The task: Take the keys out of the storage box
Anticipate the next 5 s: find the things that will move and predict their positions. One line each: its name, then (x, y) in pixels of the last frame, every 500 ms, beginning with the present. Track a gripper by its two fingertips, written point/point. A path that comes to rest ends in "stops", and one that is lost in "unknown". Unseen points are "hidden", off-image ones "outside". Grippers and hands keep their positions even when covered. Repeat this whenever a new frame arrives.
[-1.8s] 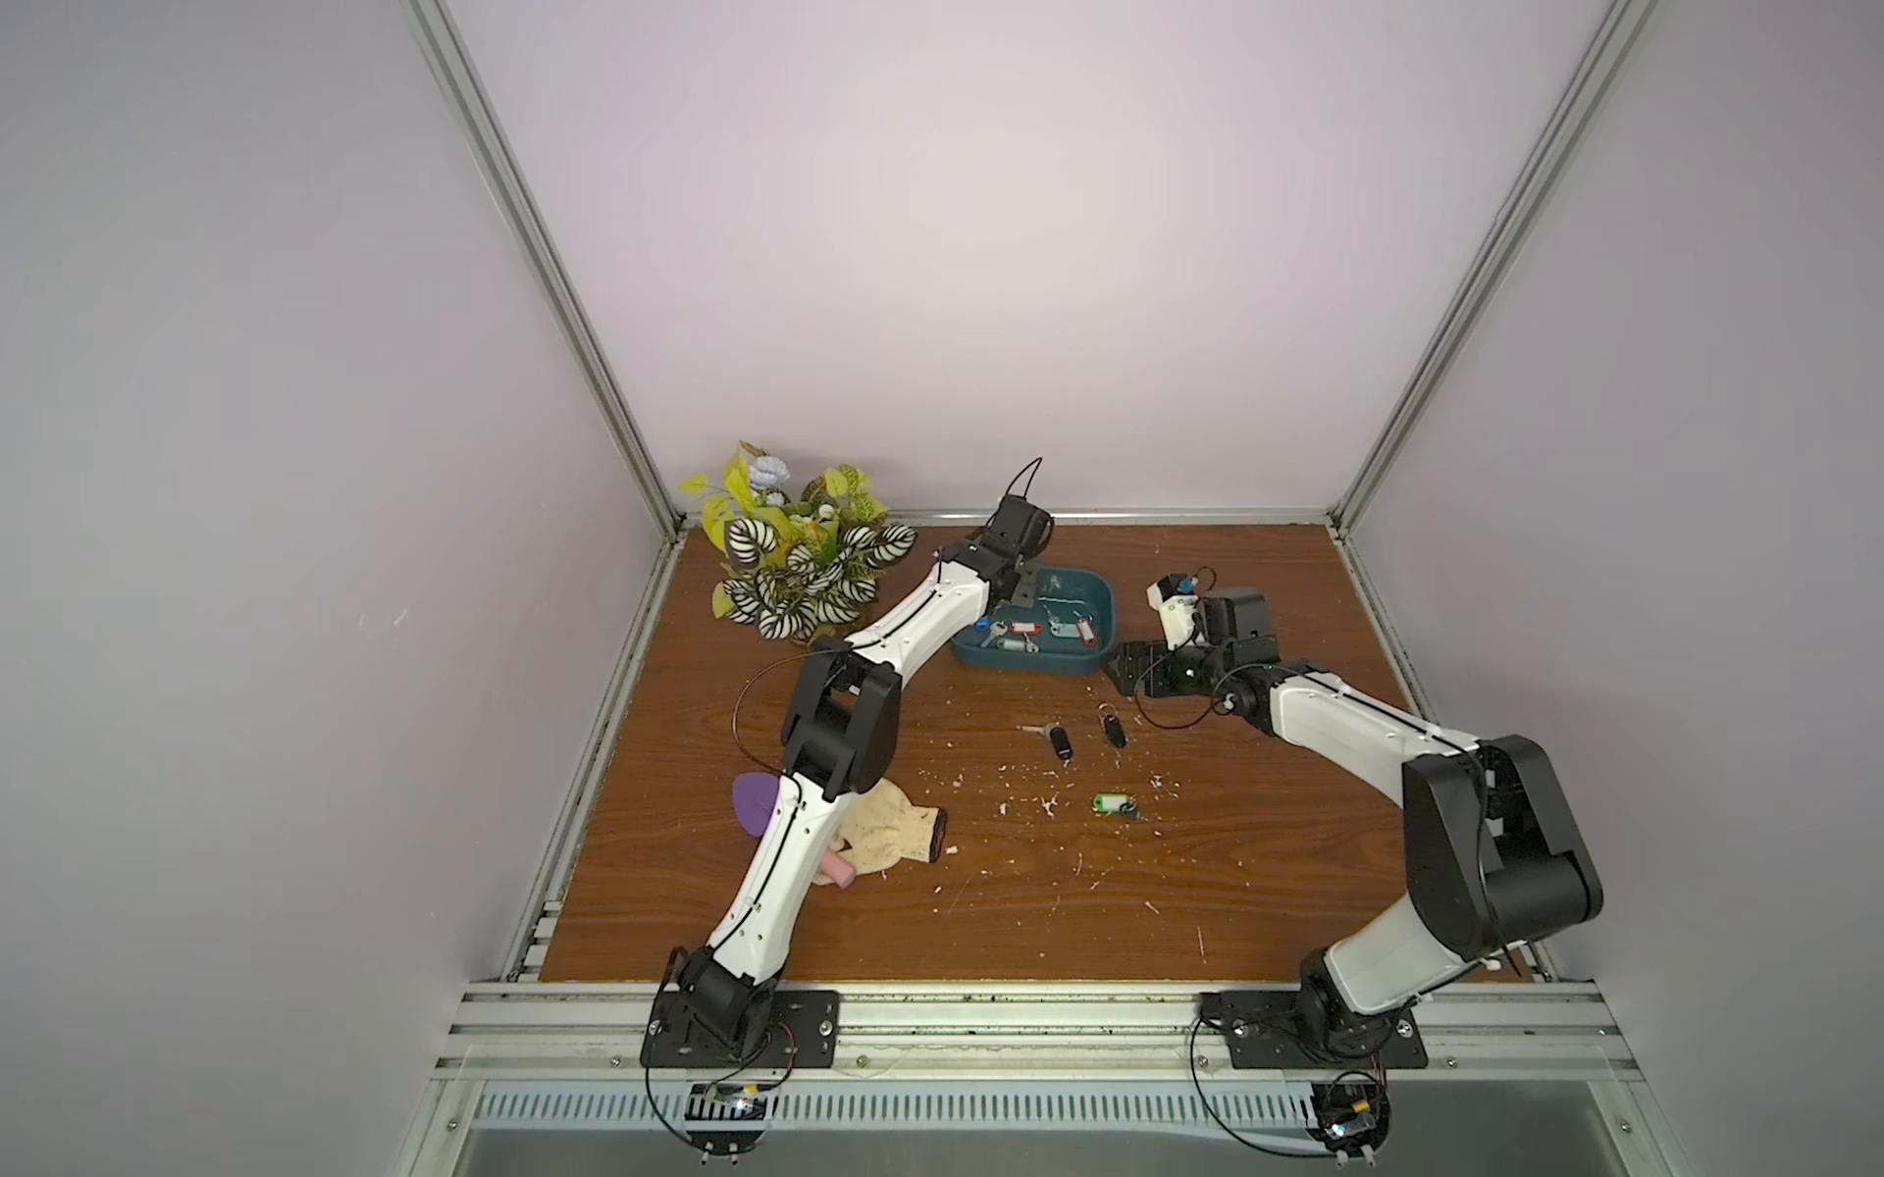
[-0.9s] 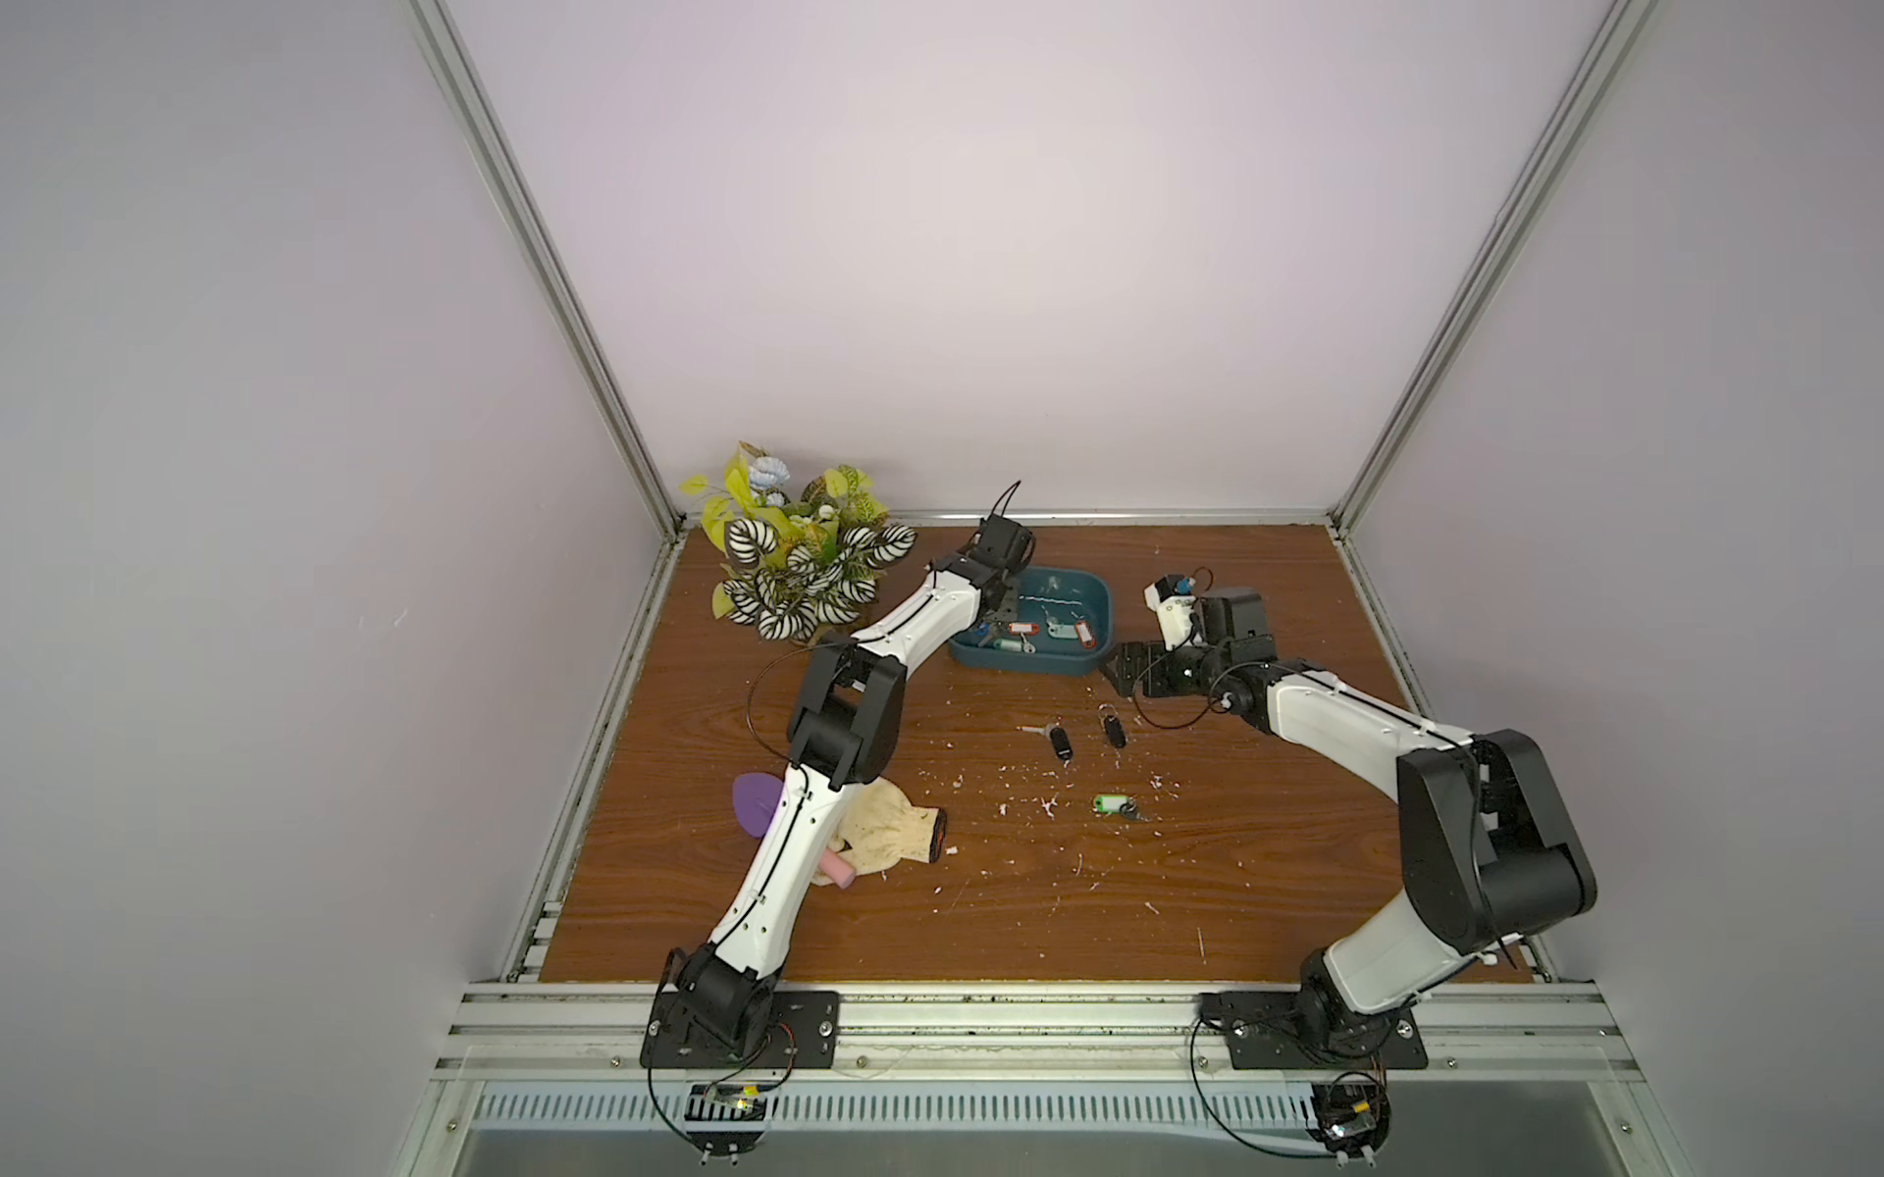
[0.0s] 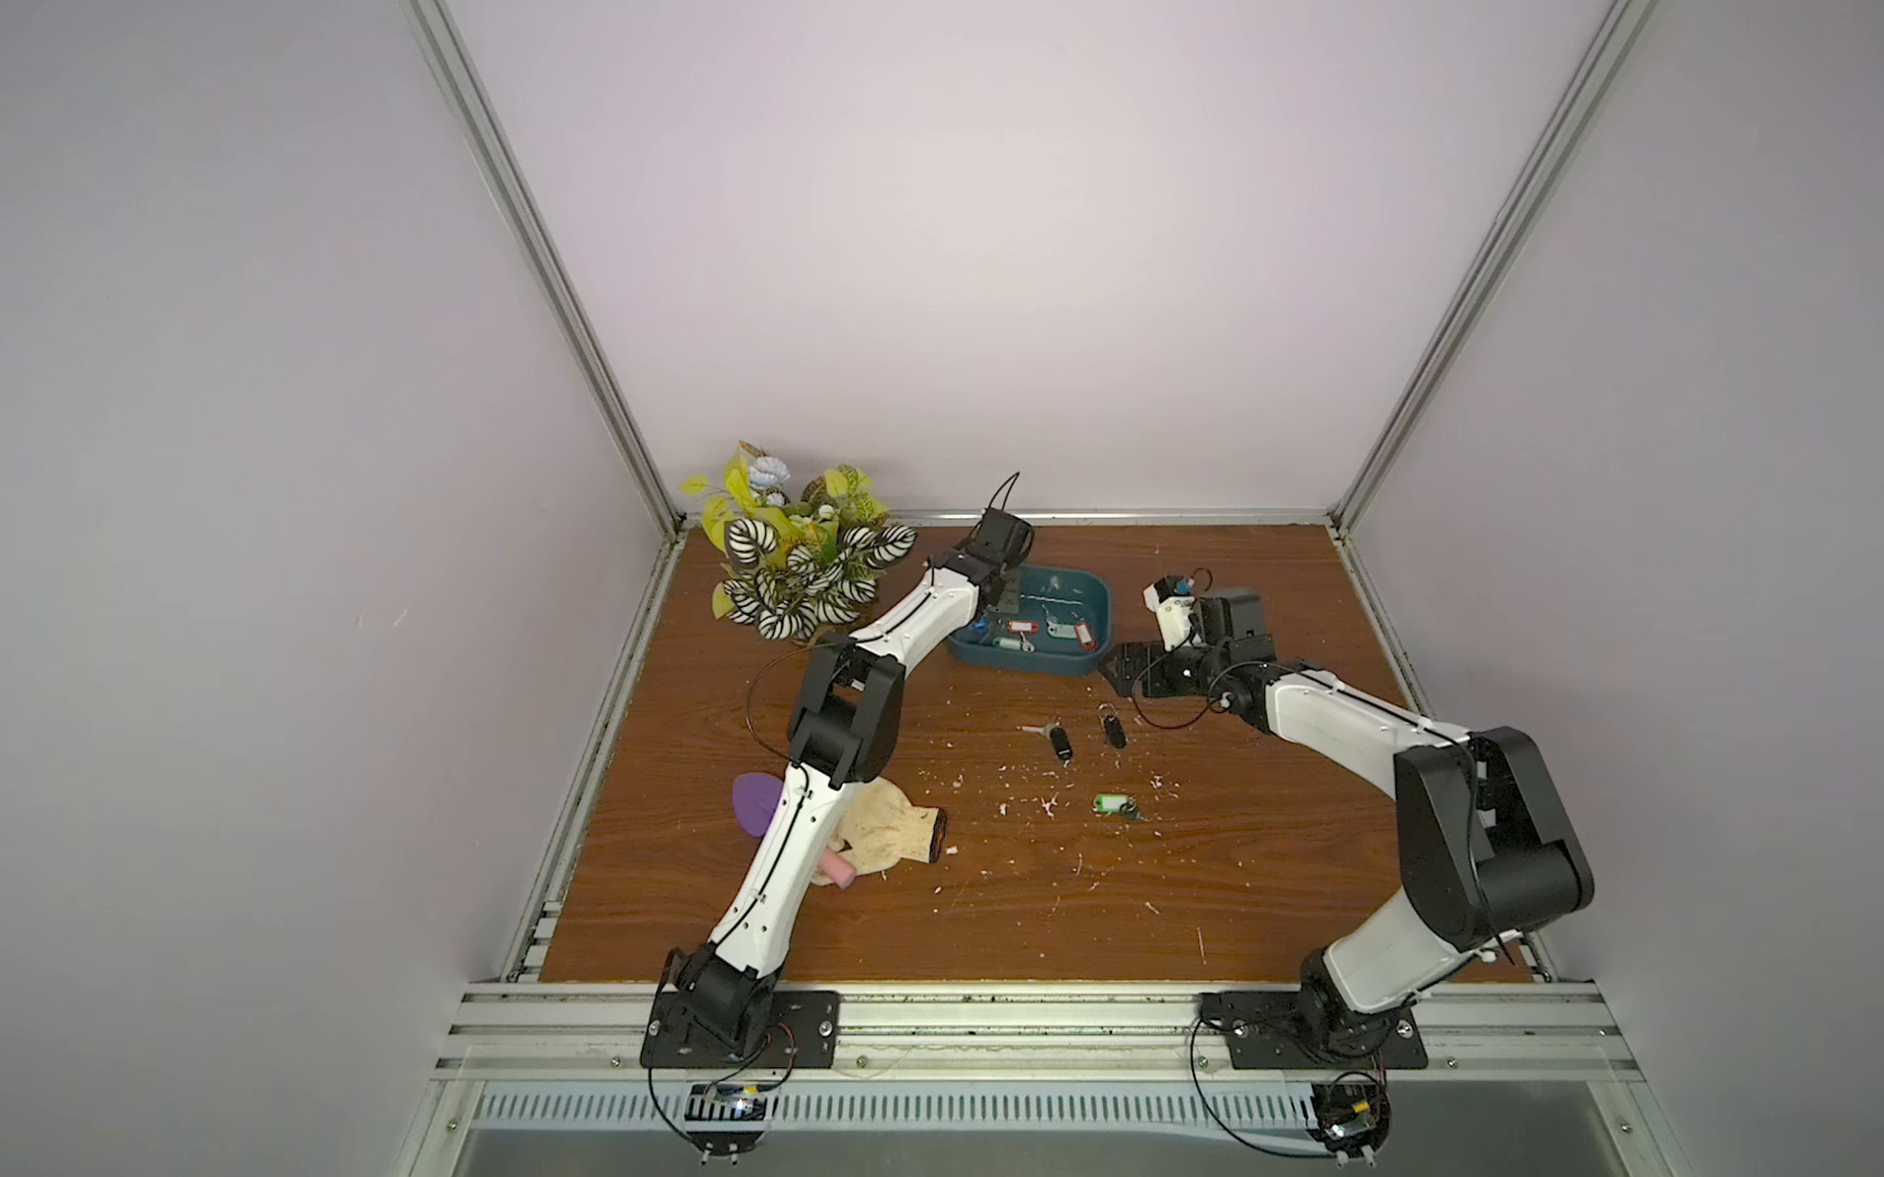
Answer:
key with bright green tag: (992, 624) (995, 612) (998, 609) hidden hidden hidden (995, 742) stops
robot's left gripper: (988, 591)/(997, 591) (997, 583)/(997, 583) (999, 585)/(999, 585) (1007, 640)/(1007, 640) (1000, 734)/(1000, 734) (982, 722)/(995, 725) (940, 687)/(992, 698) (892, 643)/(956, 645) stops
robot's right gripper: (1101, 662)/(1154, 660) (1101, 662)/(1154, 660) (1101, 661)/(1153, 659) (1104, 645)/(1157, 640) (1087, 658)/(1142, 646) (1075, 661)/(1130, 636) (1056, 655)/(1105, 616) (1011, 656)/(1033, 627) (1003, 655)/(1007, 649) stops

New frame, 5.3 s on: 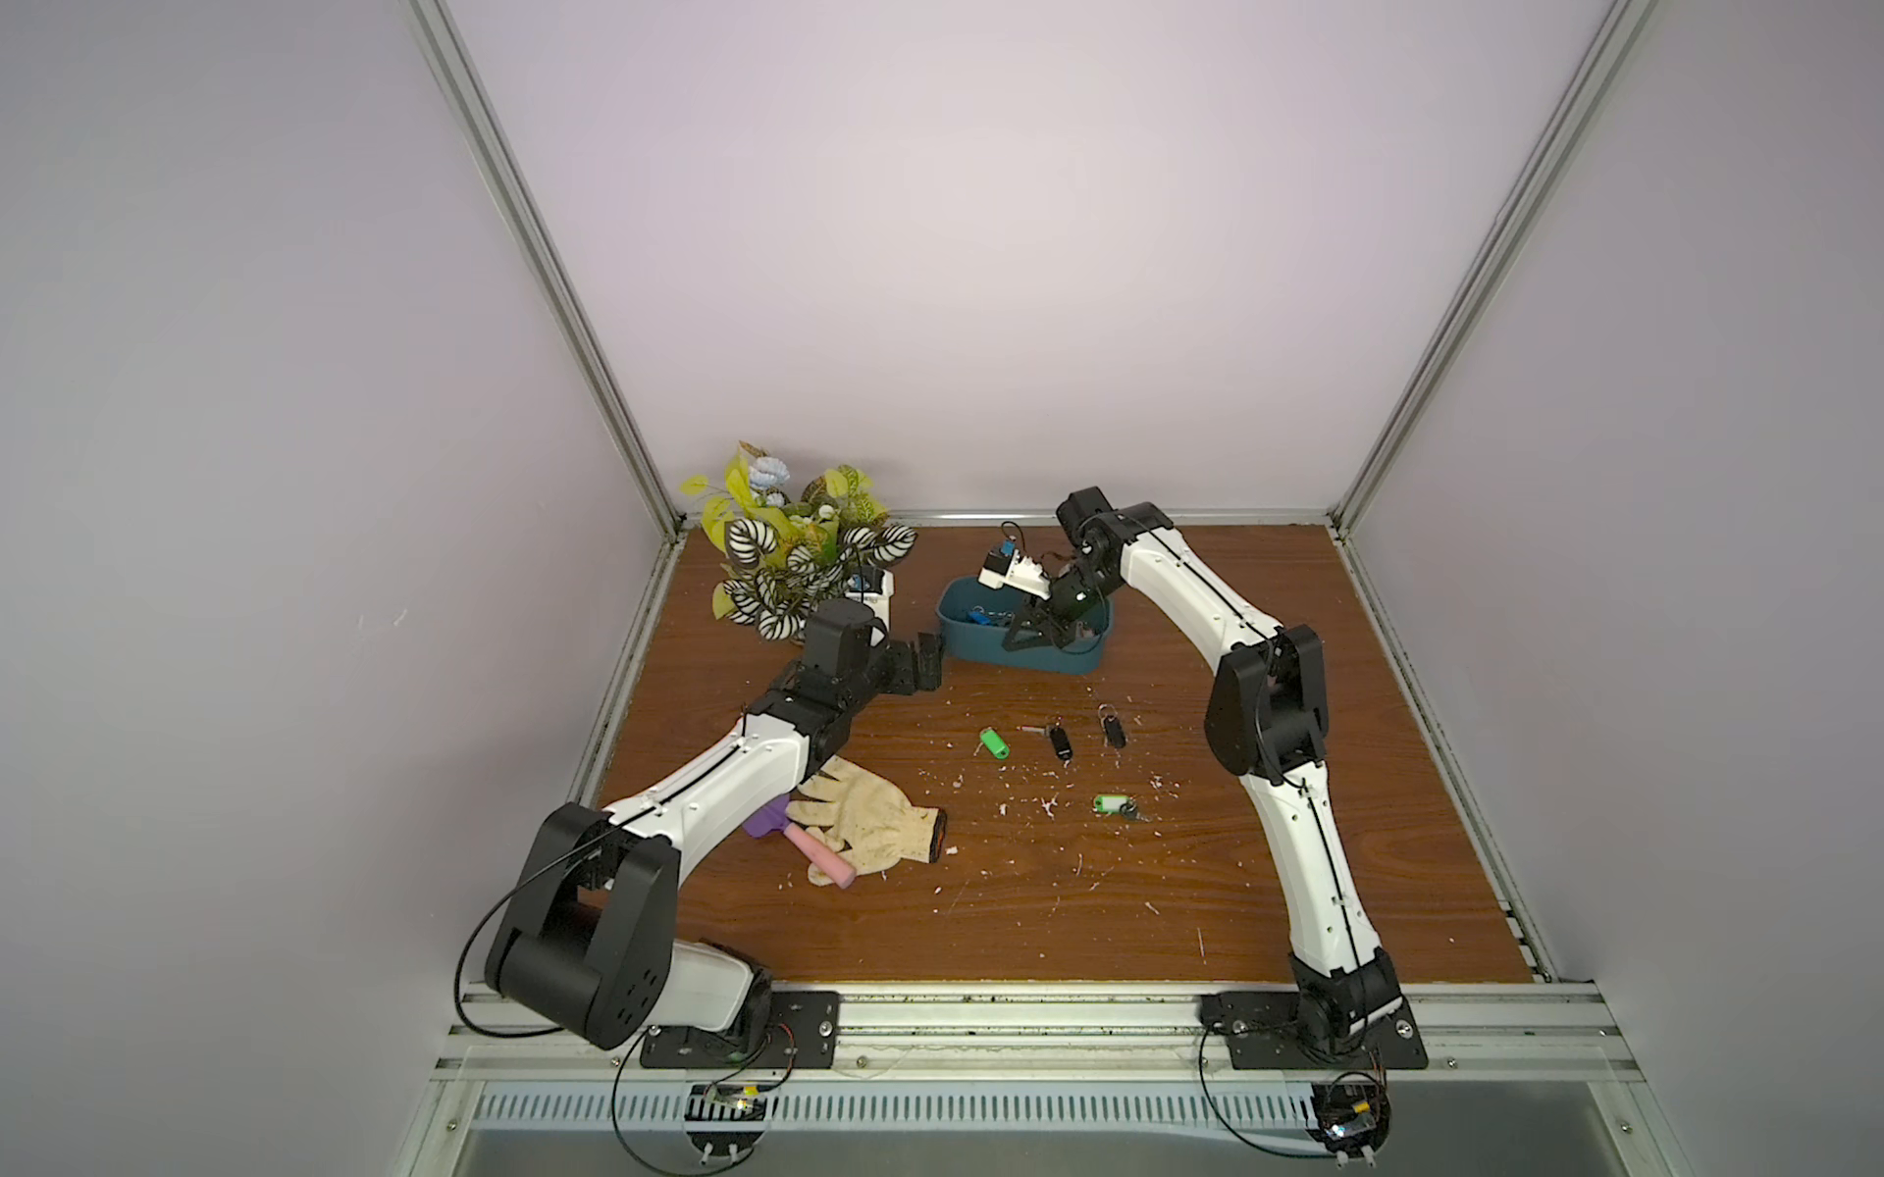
robot's left gripper: (880, 636)/(943, 638) (880, 636)/(943, 638) (918, 632)/(974, 634) (953, 611)/(1004, 611) (963, 632)/(1010, 631) (928, 619)/(979, 616) (908, 614)/(962, 610) stops
robot's right gripper: (1009, 643)/(1009, 641) (1029, 647)/(1034, 637) (1051, 624)/(1096, 598) (1099, 615)/(1152, 619) (1080, 597)/(1119, 602) (1093, 585)/(1132, 585) (1042, 577)/(1070, 571) (1052, 577)/(1080, 571) (1056, 590)/(1080, 585) stops

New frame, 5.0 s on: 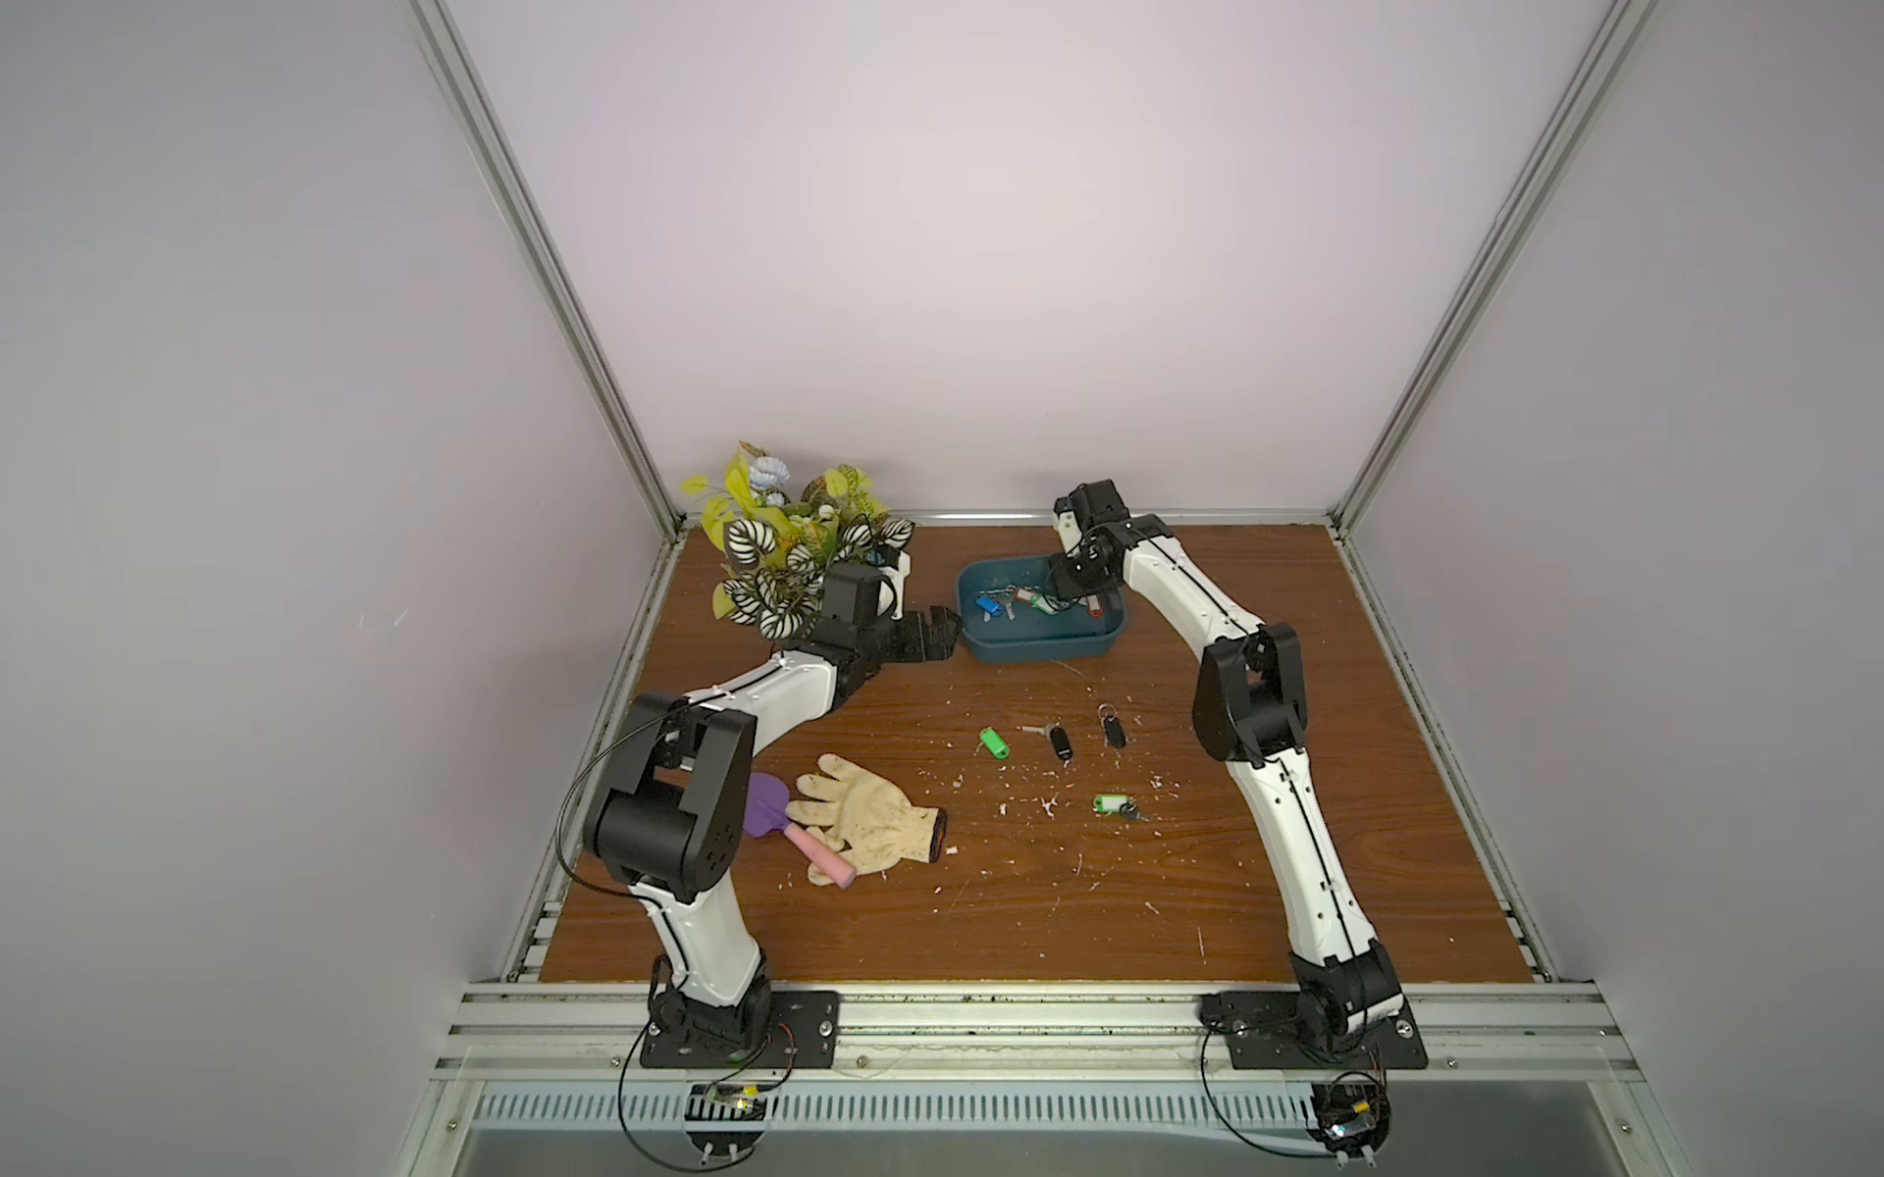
key with pale blue tag: hidden (1069, 594) (1074, 571) (1052, 786) (1039, 800) (1060, 812) stops
robot's left gripper: (906, 625)/(959, 621) (905, 624)/(958, 619) (907, 623)/(959, 619) (911, 617)/(964, 615) (925, 616)/(980, 616) (944, 594)/(1003, 594) (1006, 571)/(1050, 574) (1002, 588)/(1039, 592) (1007, 591)/(1033, 594) stops
robot's right gripper: (1067, 581)/(1067, 581) (1059, 577)/(1059, 577) (1073, 534)/(1073, 534) (1045, 767)/(1045, 767) (1042, 783)/(1042, 783) (1063, 798)/(1081, 782) (1083, 688)/(1142, 665) (1084, 690)/(1142, 670) (1076, 691)/(1132, 671) stops

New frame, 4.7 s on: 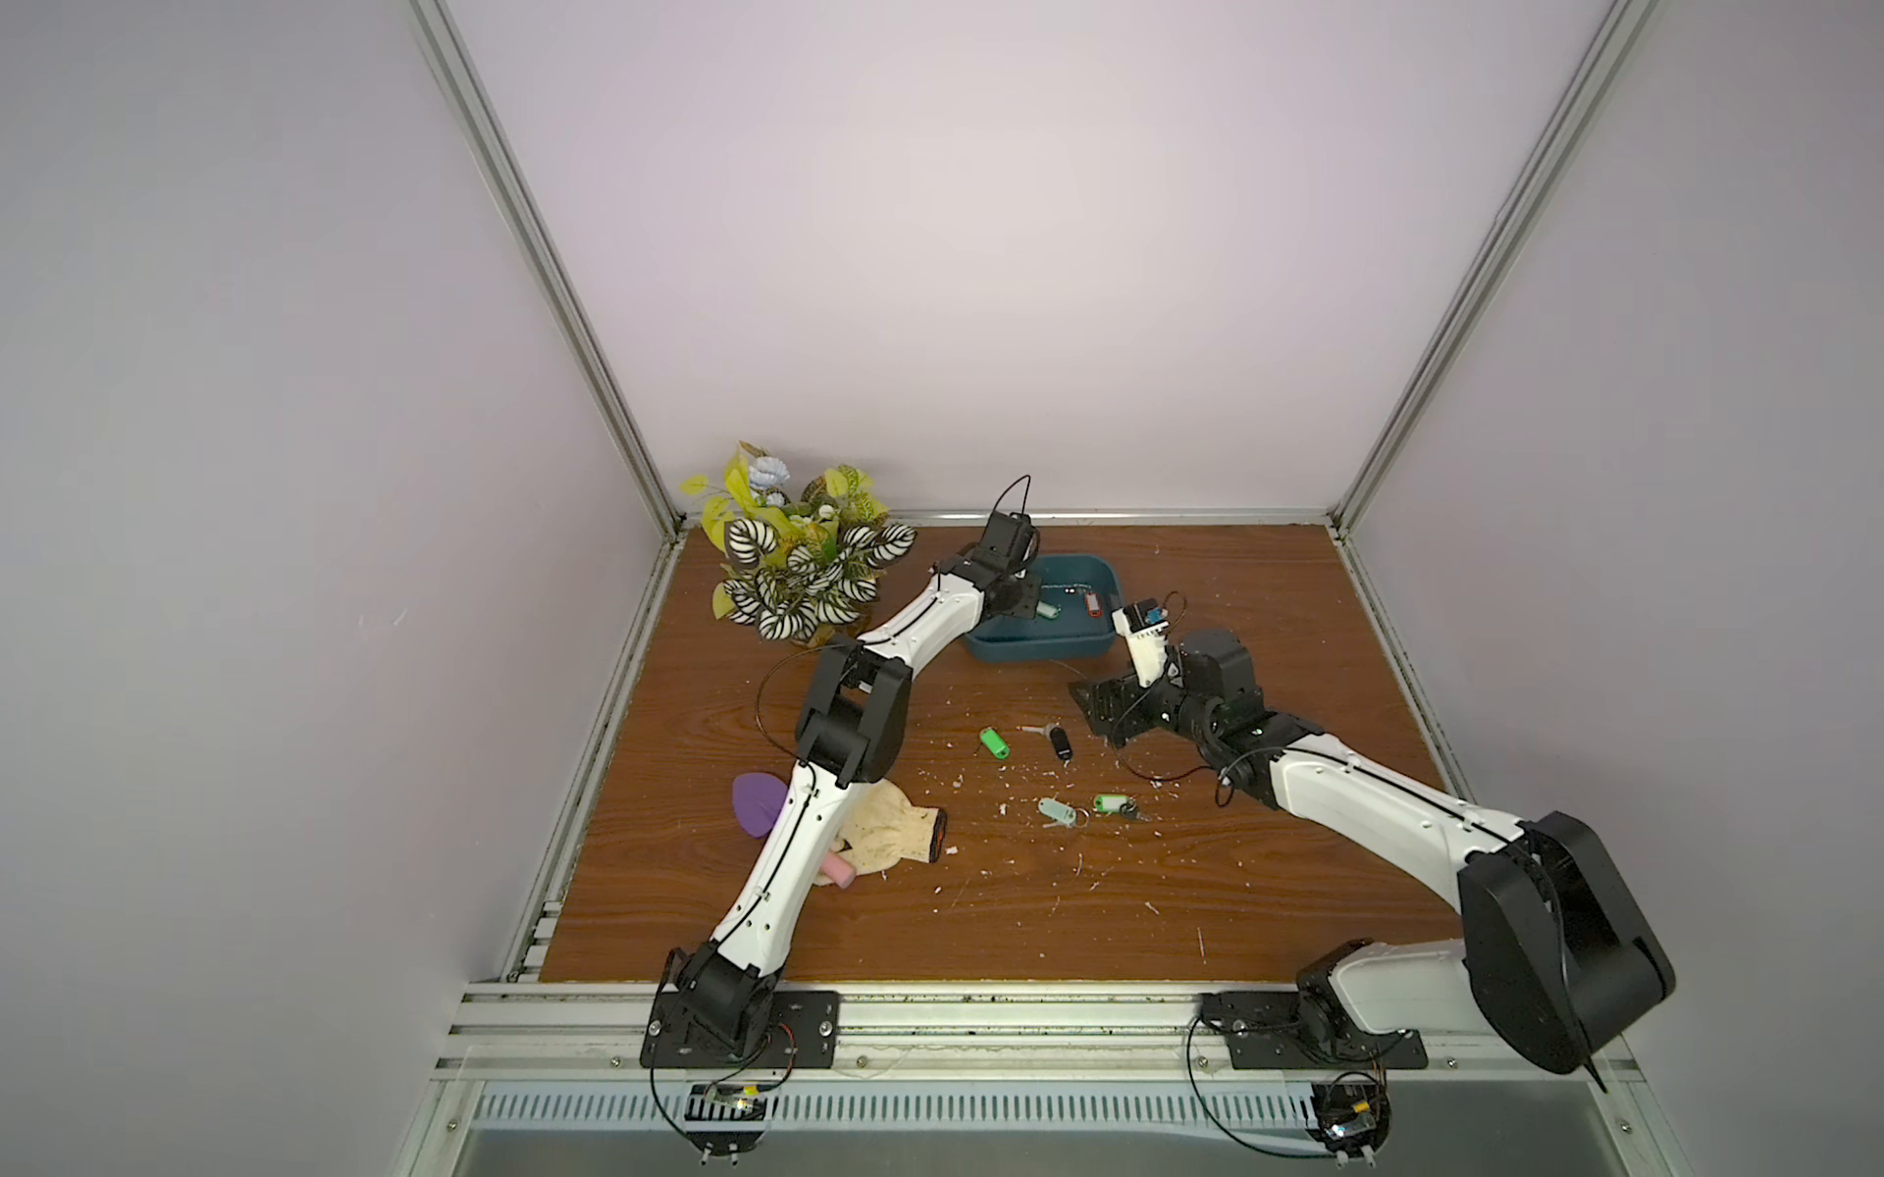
key with red tag: hidden hidden (1010, 606) hidden hidden hidden (1024, 594) (1013, 713) hidden hidden (995, 812)
robot's left gripper: (1017, 592)/(1024, 593) (1019, 572)/(1019, 572) (1006, 577)/(1032, 583) (1012, 588)/(1025, 591) (1016, 591)/(1021, 592) (1018, 588)/(1018, 588) (1017, 557)/(1017, 557) (1020, 700)/(1020, 700) (991, 791)/(993, 792) (965, 729)/(1001, 737) (896, 625)/(943, 624)
robot's right gripper: (1071, 686)/(1127, 666) (1066, 687)/(1120, 667) (1065, 686)/(1118, 666) (1065, 686)/(1118, 665) (1065, 686)/(1118, 665) (1065, 686)/(1118, 665) (1070, 681)/(1126, 662) (1103, 653)/(1165, 644) (1102, 651)/(1165, 645) (1072, 604)/(1131, 598) (1043, 587)/(1094, 582)

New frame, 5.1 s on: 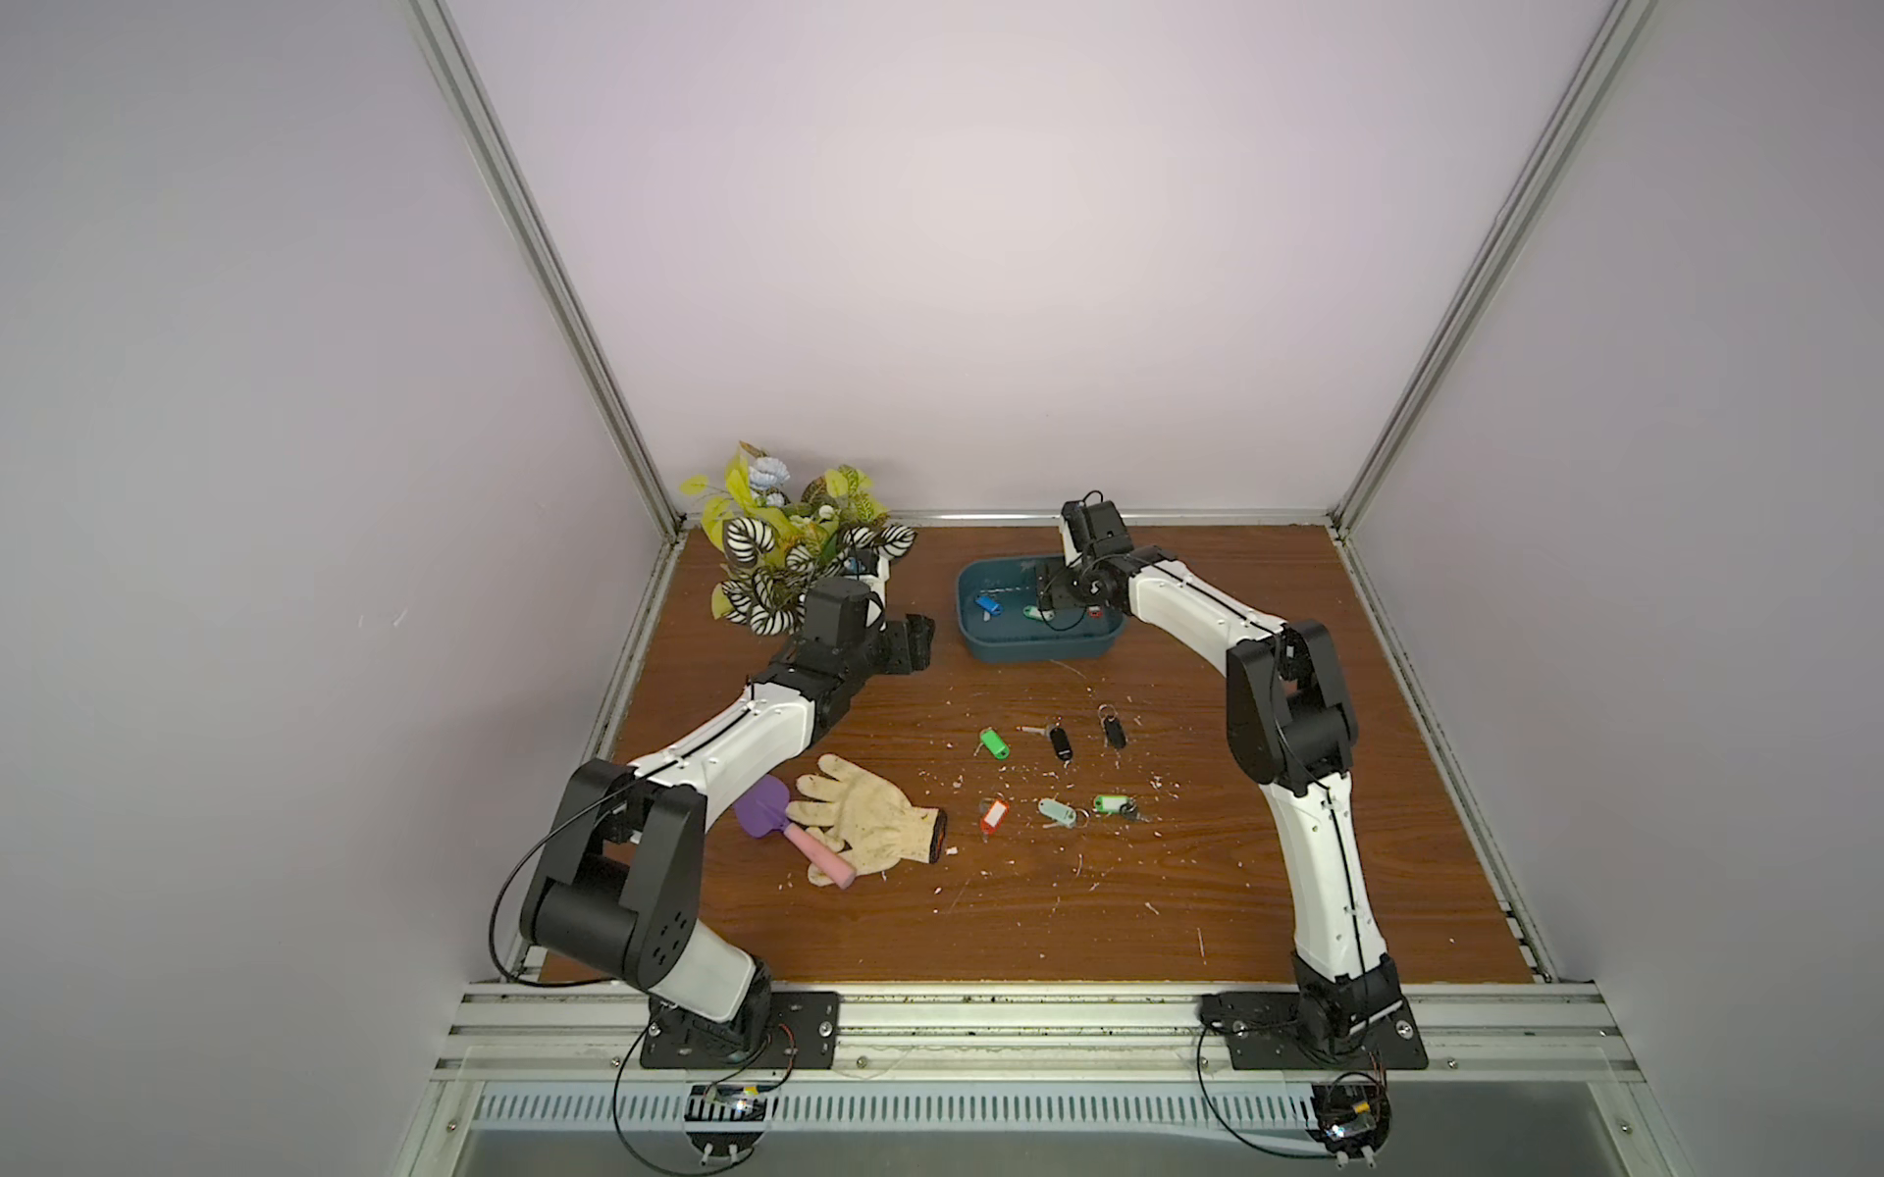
robot's right gripper: (1042, 584)/(1092, 579) (1042, 582)/(1090, 580) (1022, 576)/(1065, 577) (1039, 581)/(1069, 580) (1044, 557)/(1078, 555) (1043, 573)/(1071, 571) (1049, 573)/(1061, 572) (1049, 578)/(1075, 575) (1055, 574)/(1058, 574) stops

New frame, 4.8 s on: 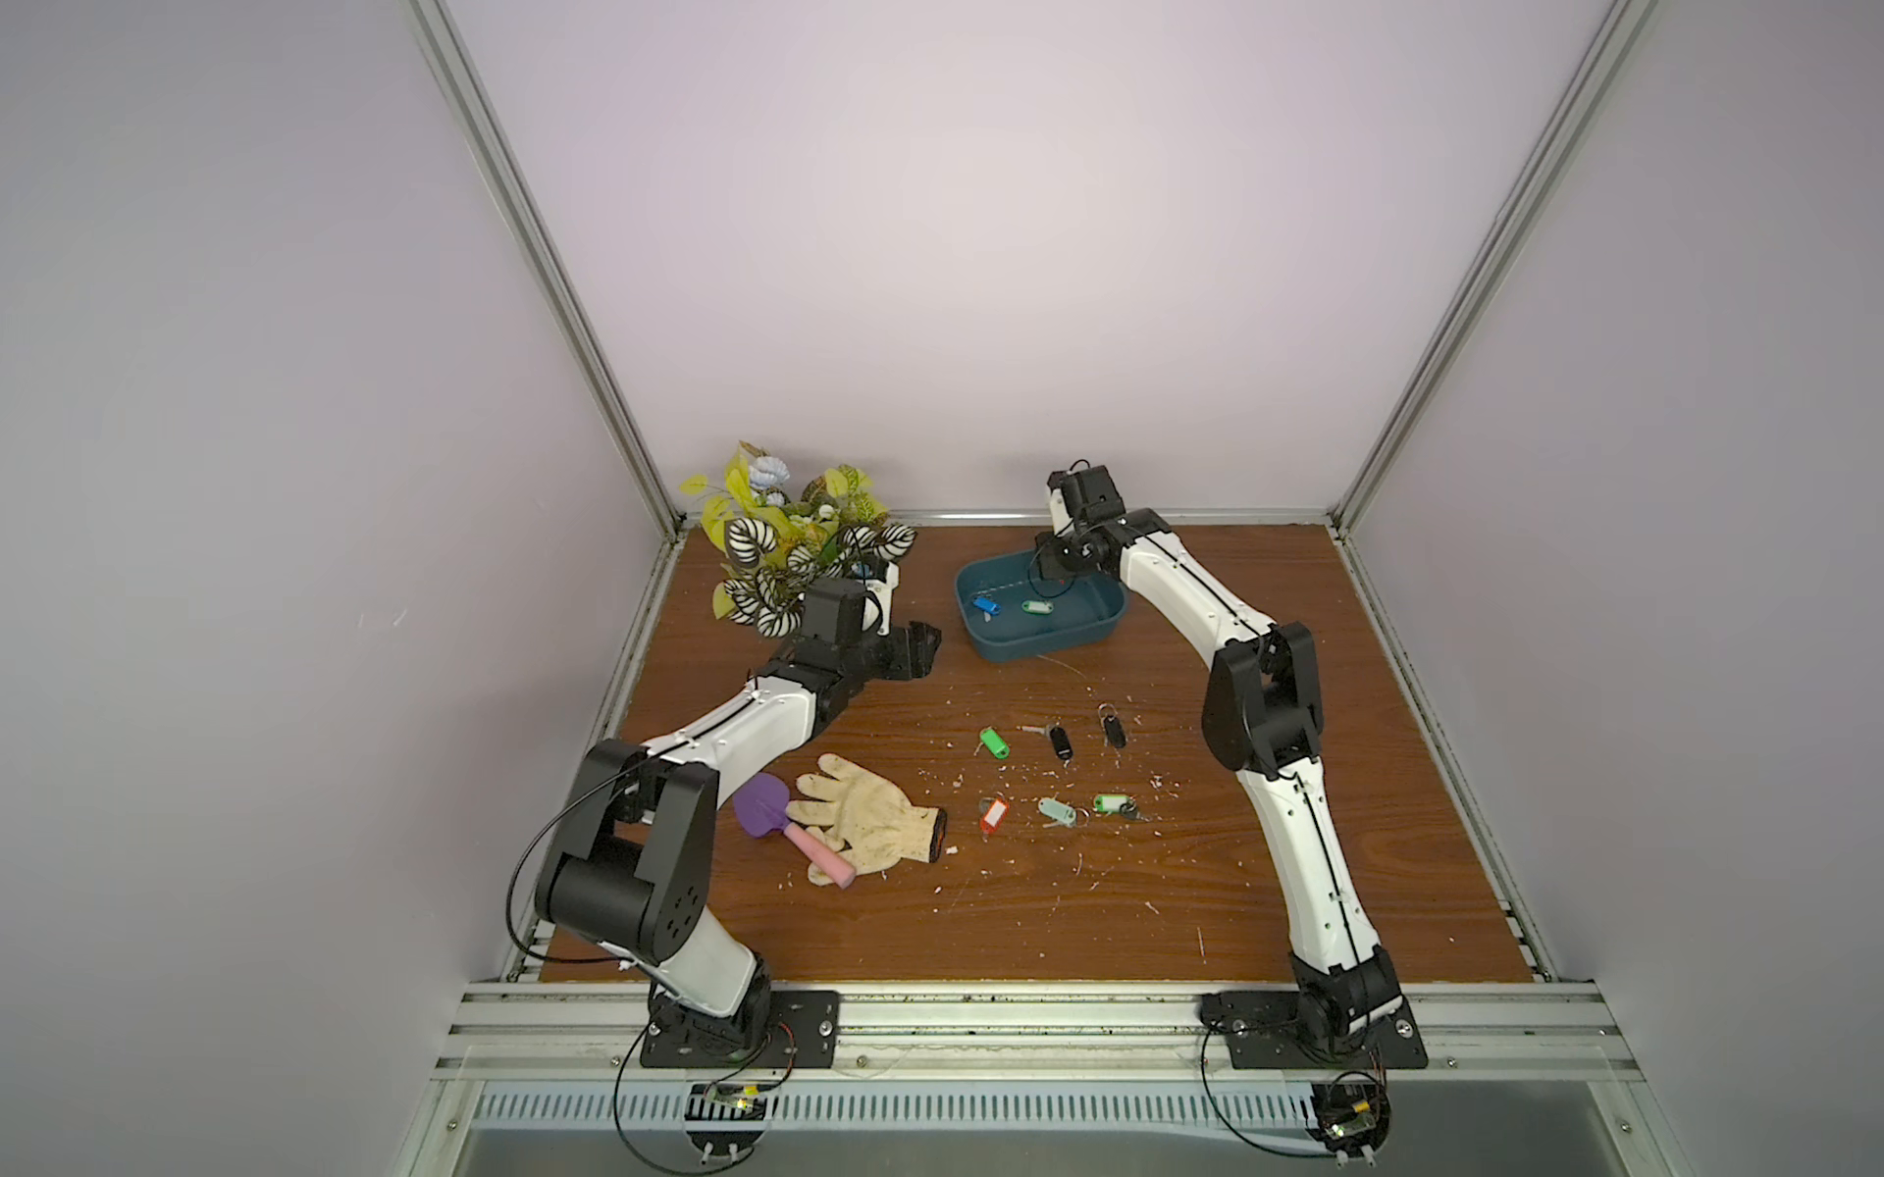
robot's right gripper: (1050, 556)/(1052, 555) (1064, 668)/(1066, 668) (1114, 851)/(1115, 850) (1131, 853)/(1149, 849) (1073, 753)/(1134, 733) (1021, 665)/(1060, 624) (1019, 644)/(1029, 625) (1005, 609)/(1005, 606) (1010, 630)/(1010, 628) (1005, 641)/(1006, 639) (1010, 648)/(1015, 636)

